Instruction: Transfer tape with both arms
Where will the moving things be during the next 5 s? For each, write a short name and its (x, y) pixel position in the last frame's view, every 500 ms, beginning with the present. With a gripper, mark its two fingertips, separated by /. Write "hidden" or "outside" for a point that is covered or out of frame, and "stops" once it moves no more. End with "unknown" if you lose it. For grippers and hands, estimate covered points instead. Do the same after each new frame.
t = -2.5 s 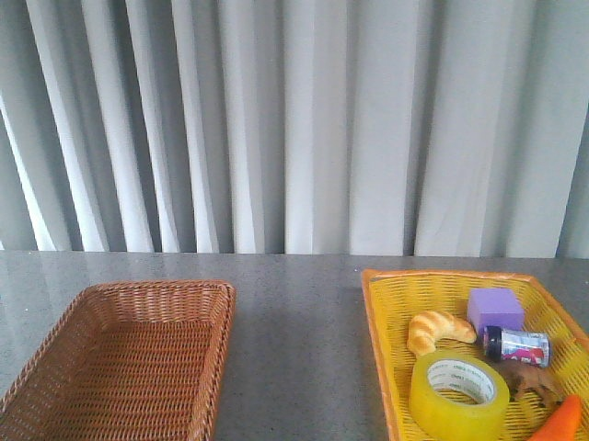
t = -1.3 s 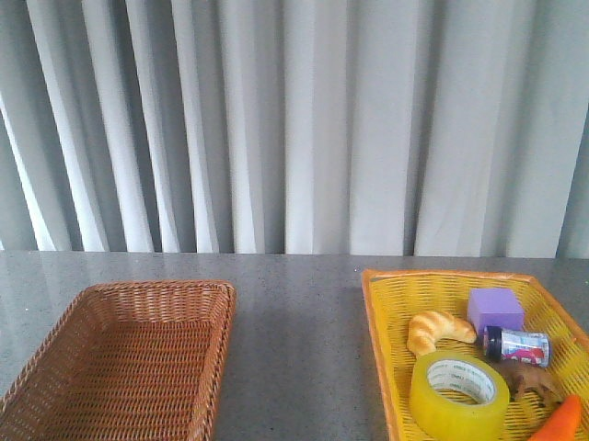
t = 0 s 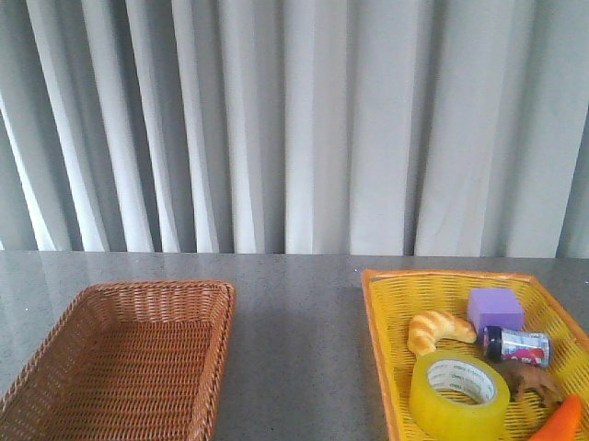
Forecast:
yellow tape roll: (459, 397) (459, 397) (459, 397) (459, 397) (459, 397) (459, 397) (459, 397) (462, 388) (457, 361) (358, 336) (290, 374)
robot's right gripper: outside outside outside outside (564, 399)/outside (490, 368)/(531, 368) (482, 383)/(512, 383) (487, 393)/(502, 393) (494, 347)/(510, 346) (358, 305)/(371, 301) (312, 362)/(323, 355)

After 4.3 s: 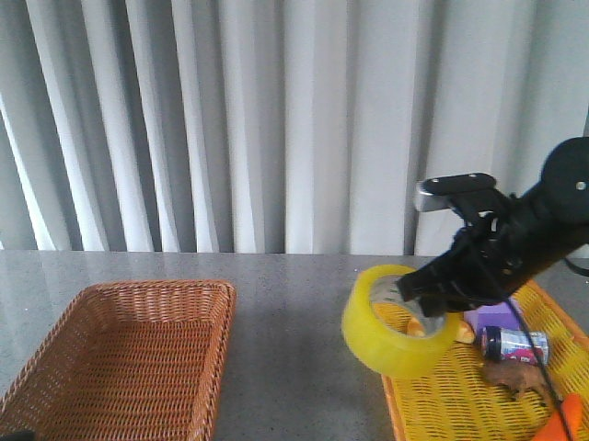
yellow tape roll: (400, 322) (289, 361) (292, 396) (296, 396) stops
robot's left gripper: outside outside outside outside outside outside outside (80, 316)/(124, 345) (236, 333)/(268, 365) (265, 330)/(291, 357) (273, 354)/(298, 380)
robot's right gripper: (424, 307)/(438, 304) (312, 340)/(324, 334) (310, 369)/(324, 360) (314, 306)/(343, 292) (472, 326)/(506, 320) outside outside stops

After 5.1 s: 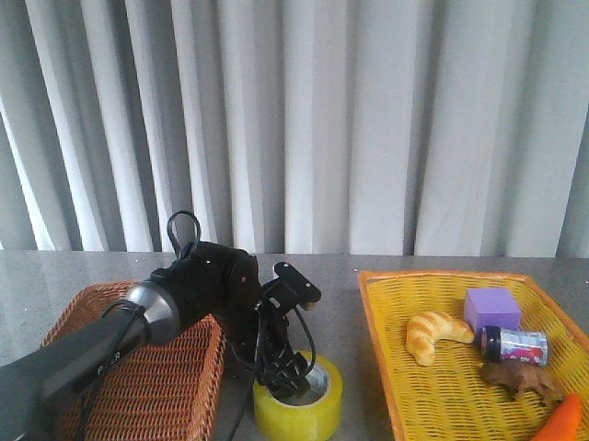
yellow tape roll: (297, 396) (280, 364) (264, 332) (222, 308) (167, 342) (133, 366) (133, 376) stops
robot's left gripper: (270, 361)/(294, 386) (276, 375)/(287, 386) (272, 325)/(281, 335) (180, 263)/(192, 270) (108, 313)/(120, 318) (112, 357)/(123, 363) (102, 340)/(133, 352) (93, 268)/(130, 278) outside/(41, 338) outside outside

